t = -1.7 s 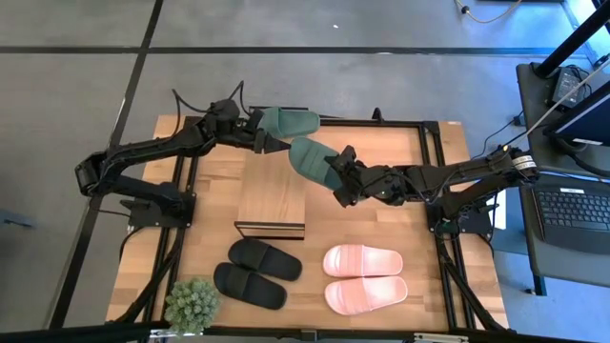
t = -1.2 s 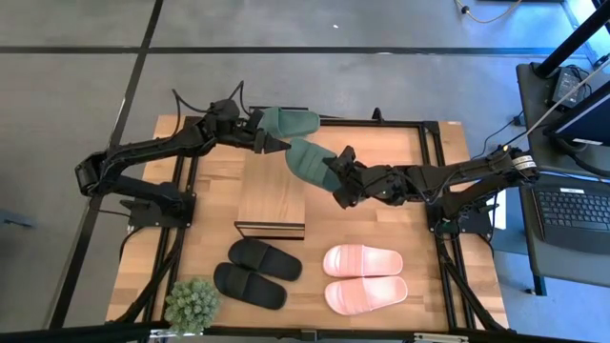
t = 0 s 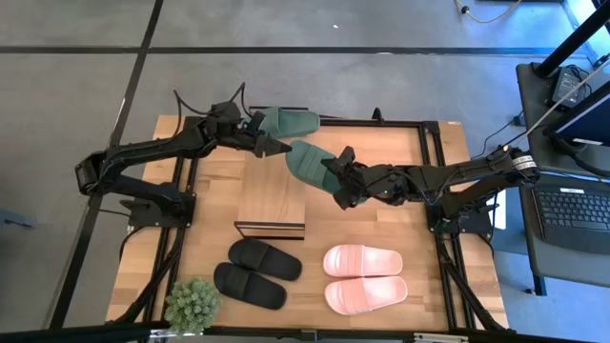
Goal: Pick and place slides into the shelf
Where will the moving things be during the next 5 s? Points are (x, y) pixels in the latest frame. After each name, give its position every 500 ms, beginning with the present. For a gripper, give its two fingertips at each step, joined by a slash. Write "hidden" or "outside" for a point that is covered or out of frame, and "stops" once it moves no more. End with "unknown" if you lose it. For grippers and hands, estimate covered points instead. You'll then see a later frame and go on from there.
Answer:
green slide: (316, 169) (316, 168) (315, 168) (315, 168) (315, 166) (312, 161) (306, 156) (290, 150) (284, 151) (282, 154) (279, 157)
robot's left gripper: (291, 150)/(292, 151) (291, 149)/(292, 150) (291, 150)/(292, 151) (291, 149)/(292, 151) (292, 148)/(292, 149) (289, 140)/(289, 140) (277, 133)/(277, 133) (251, 132)/(252, 132) (245, 138)/(246, 137) (243, 148)/(245, 148) (242, 148)/(246, 148)
robot's right gripper: (322, 162)/(322, 161) (322, 161)/(322, 161) (321, 161)/(321, 161) (321, 161)/(321, 161) (322, 161)/(321, 161) (326, 155)/(325, 149) (343, 125)/(346, 119) (344, 116)/(347, 109) stops

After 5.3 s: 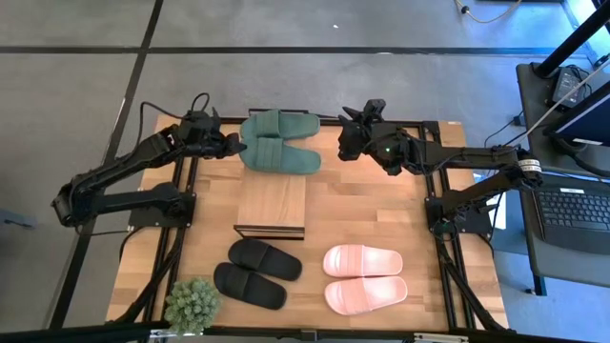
green slide: (279, 157) (279, 158) (278, 156) (278, 156) (278, 156) (278, 156) (278, 156) (279, 151) (280, 143) (280, 138) (281, 134)
green slide: (279, 126) (279, 126) (279, 125) (279, 125) (279, 125) (279, 125) (279, 124) (280, 122) (282, 118) (282, 113) (282, 111)
wooden shelf with black frame: (274, 175) (274, 175) (274, 173) (274, 173) (274, 173) (274, 173) (274, 173) (274, 171) (274, 165) (274, 160) (276, 157)
robot's left gripper: (242, 148)/(246, 148) (242, 151)/(246, 150) (237, 146)/(245, 145) (246, 138)/(246, 145) (262, 183)/(254, 195) (270, 188)/(268, 203) (276, 180)/(277, 194) (272, 168)/(275, 181) (272, 157)/(277, 170) (275, 153)/(280, 165) (276, 146)/(282, 158)
robot's right gripper: (340, 115)/(343, 108) (340, 116)/(344, 108) (340, 116)/(344, 109) (329, 129)/(332, 122) (323, 144)/(325, 136) (326, 140)/(328, 131) (331, 141)/(332, 133) (332, 142)/(333, 134) (333, 144)/(335, 136) (328, 168)/(327, 160) (328, 170)/(327, 161)

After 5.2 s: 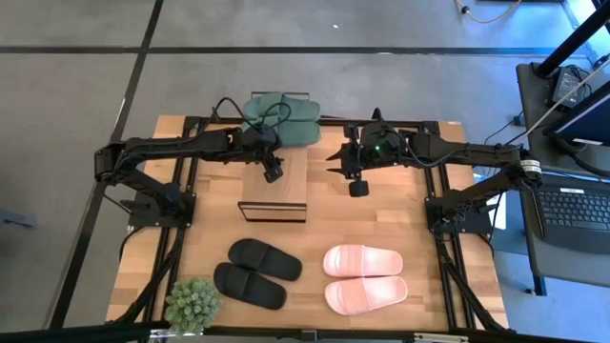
robot's left gripper: (276, 146)/(282, 158) (277, 144)/(284, 156) (279, 153)/(284, 165) (274, 167)/(275, 181) (267, 205)/(267, 217) (241, 217)/(244, 227) (232, 226)/(239, 231) (234, 233)/(242, 237) (239, 246)/(248, 250) (246, 251)/(254, 256) (253, 255)/(260, 258)
robot's right gripper: (328, 170)/(327, 161) (329, 170)/(328, 162) (329, 171)/(328, 163) (330, 171)/(328, 163) (333, 174)/(332, 166) (337, 177)/(336, 169) (337, 176)/(336, 169) (339, 178)/(338, 170) stops

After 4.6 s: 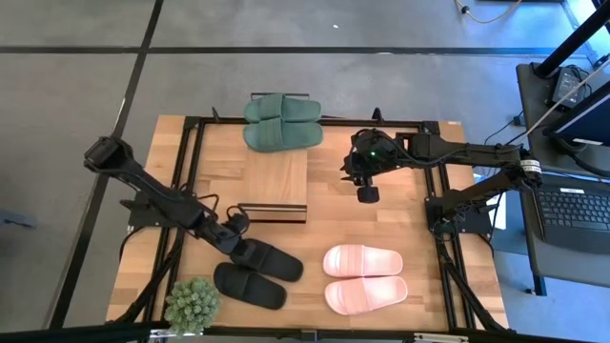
black slide: (267, 260) (270, 262) (273, 264) (273, 264) (273, 264) (273, 264) (273, 265) (274, 265) (277, 263) (292, 259) (311, 254)
robot's left gripper: (246, 251)/(255, 256) (253, 255)/(260, 258) (258, 253)/(264, 257) (259, 253)/(264, 257) (259, 253)/(264, 257) (258, 253)/(264, 257) (258, 255)/(263, 257) (260, 255)/(261, 256) (268, 253)/(268, 253) (267, 261)/(267, 261) (284, 249)/(284, 249)

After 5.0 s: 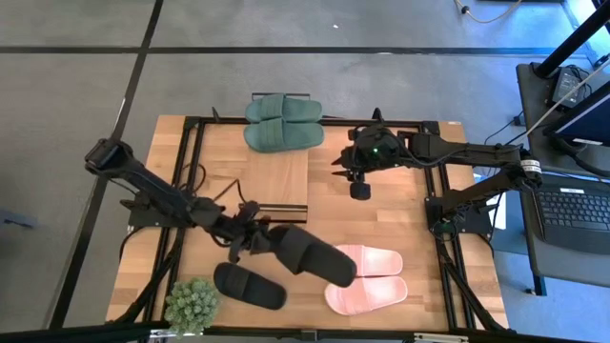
black slide: (311, 254) (297, 210) (284, 166) stops
robot's left gripper: (284, 249)/(284, 249) (267, 184)/(267, 184) (266, 166)/(266, 166) (268, 159)/(268, 159) (269, 156)/(269, 155) (269, 157)/(269, 157) (267, 159)/(269, 159) (262, 152)/(265, 152) (256, 160)/(257, 163) (257, 162)/(257, 169) (257, 165)/(257, 172)
robot's right gripper: (333, 174)/(332, 166) (333, 174)/(333, 166) (334, 174)/(333, 166) (334, 174)/(333, 166) (337, 176)/(336, 168) (337, 176)/(336, 168) (337, 176)/(336, 168) (337, 176)/(336, 168) (334, 175)/(333, 167) (309, 183)/(307, 175) (280, 197)/(278, 190)

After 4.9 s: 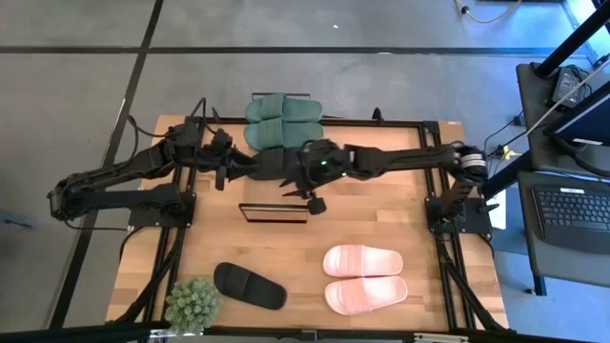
robot's left gripper: (257, 163)/(257, 170) (258, 172)/(257, 180) (258, 176)/(256, 184) (258, 176)/(256, 184) (258, 176)/(256, 184) (258, 176)/(256, 184) (258, 186)/(255, 192) (252, 213)/(253, 216) (230, 243)/(234, 245) (225, 257)/(233, 258) (230, 273)/(237, 274)
robot's right gripper: (283, 195)/(281, 187) (276, 191)/(274, 183) (275, 183)/(273, 176) (273, 180)/(271, 172) (272, 185)/(271, 177) (301, 183)/(299, 174) (338, 198)/(337, 189) (342, 196)/(341, 187) (342, 196)/(341, 187) (343, 196)/(342, 188) (345, 206)/(344, 198)

